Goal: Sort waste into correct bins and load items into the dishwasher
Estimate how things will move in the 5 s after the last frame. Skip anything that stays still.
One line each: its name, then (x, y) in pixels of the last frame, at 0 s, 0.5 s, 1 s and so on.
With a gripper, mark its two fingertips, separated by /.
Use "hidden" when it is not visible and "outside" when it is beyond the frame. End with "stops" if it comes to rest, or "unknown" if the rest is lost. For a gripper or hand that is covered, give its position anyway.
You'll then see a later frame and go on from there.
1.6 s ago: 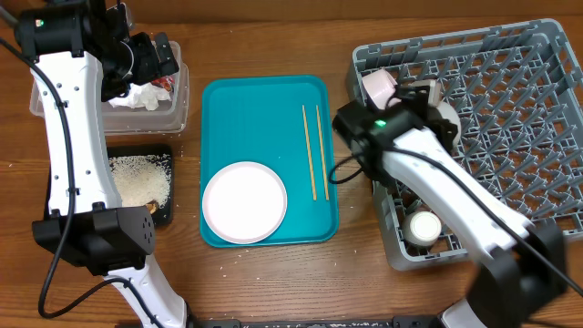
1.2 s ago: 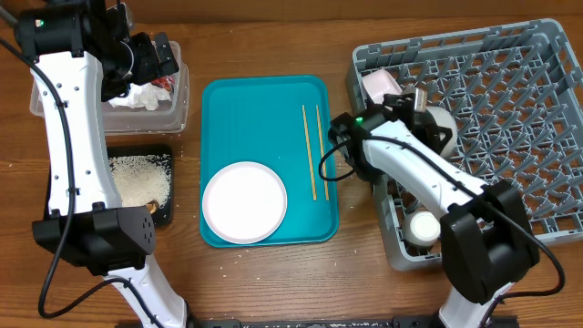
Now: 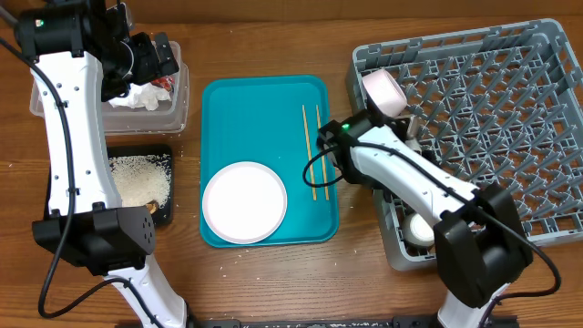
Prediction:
pink plate: (244, 202) (244, 202) (244, 202) (247, 202) (270, 176) (385, 66) (472, 28) (448, 48) (439, 66) (435, 75) (435, 75)
robot's right gripper: (408, 176)/(443, 173) (343, 148)/(390, 150) (275, 194)/(301, 193) (285, 206)/(288, 206) (317, 188)/(317, 188) (479, 90)/(479, 90) (517, 65)/(517, 65) (481, 74)/(481, 74) (445, 90)/(496, 86) (410, 71)/(470, 72) (319, 111)/(355, 109)

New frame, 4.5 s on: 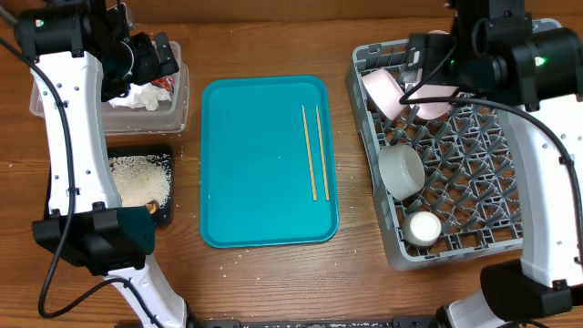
wooden chopstick: (309, 152) (309, 152) (309, 152) (309, 152) (309, 161) (377, 129) (444, 116) (468, 133) stops
robot's right gripper: (410, 71)/(470, 72) (319, 111)/(355, 109) (308, 147)/(329, 145) (308, 163)/(322, 161) (313, 173)/(313, 173) (333, 128)/(334, 128) (466, 123)/(468, 125) (425, 93)/(449, 107) (325, 139)/(343, 137) (321, 145)/(337, 142) (318, 153)/(328, 151)

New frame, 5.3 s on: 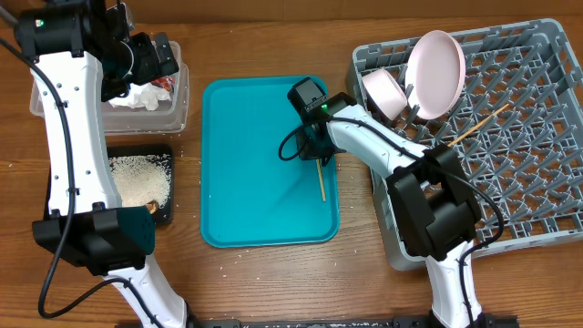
wooden chopstick: (317, 154) (409, 99) (467, 107) (443, 140) stops
robot's left gripper: (134, 89)/(178, 67) (134, 89)/(178, 67) (134, 89)/(178, 67) (134, 89)/(178, 67) (134, 89)/(178, 67) (134, 89)/(178, 67) (134, 89)/(178, 67) (134, 89)/(178, 67) (134, 89)/(178, 67) (134, 89)/(178, 67) (126, 81)/(171, 60)
robot's right gripper: (321, 153)/(322, 153) (389, 87)/(389, 87) (488, 109)/(488, 109) (481, 110)/(497, 124) (485, 173)/(550, 198) (540, 223)/outside (448, 162)/(501, 164) (428, 182)/(474, 185) (427, 186)/(474, 190) stops

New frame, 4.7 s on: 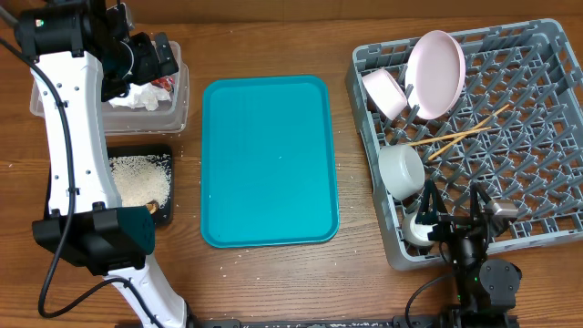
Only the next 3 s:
robot's left gripper: (134, 89)/(178, 67) (132, 43)/(184, 39) (170, 150)/(221, 165) (158, 188)/(208, 189) (158, 193)/(207, 193) stops

